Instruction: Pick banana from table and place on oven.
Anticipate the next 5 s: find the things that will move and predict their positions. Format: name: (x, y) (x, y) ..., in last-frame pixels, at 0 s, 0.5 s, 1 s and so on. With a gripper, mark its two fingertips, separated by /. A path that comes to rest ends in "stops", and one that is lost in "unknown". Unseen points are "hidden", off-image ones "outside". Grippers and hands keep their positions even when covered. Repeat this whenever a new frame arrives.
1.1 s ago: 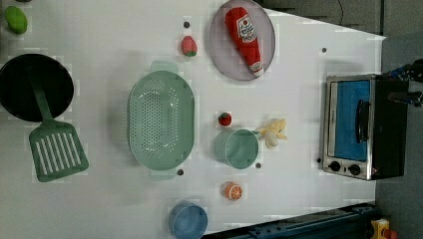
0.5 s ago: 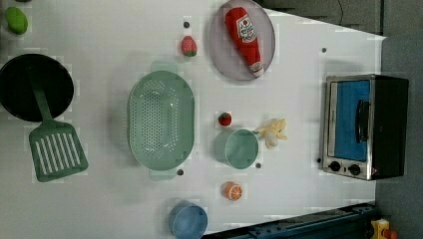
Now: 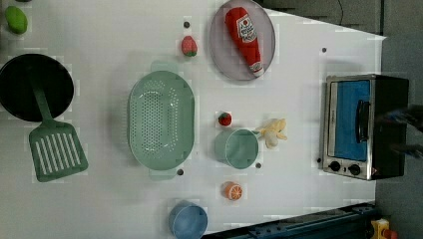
peeled toy banana: (273, 133) (273, 133) (273, 133) (270, 136) (270, 137) (292, 129) (339, 119) (394, 110) (407, 124) (403, 128) (399, 128)
robot gripper: (377, 119)/(390, 147) (302, 116)/(320, 137) (280, 120)/(296, 140) (261, 126)/(276, 143) (263, 131)/(273, 142) (285, 123)/(295, 133) (332, 112)/(343, 123) (386, 101)/(399, 114) (400, 118)/(413, 129) (393, 121)/(405, 134) (388, 121)/(400, 138)

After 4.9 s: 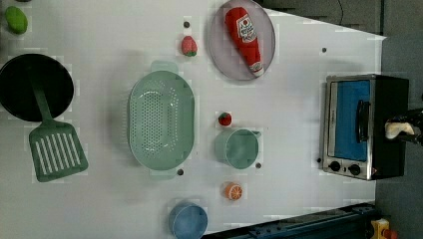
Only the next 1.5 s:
robot gripper: (387, 121)/(398, 137) (390, 122)/(405, 142) (401, 94)/(415, 114) (394, 93)/(412, 116)

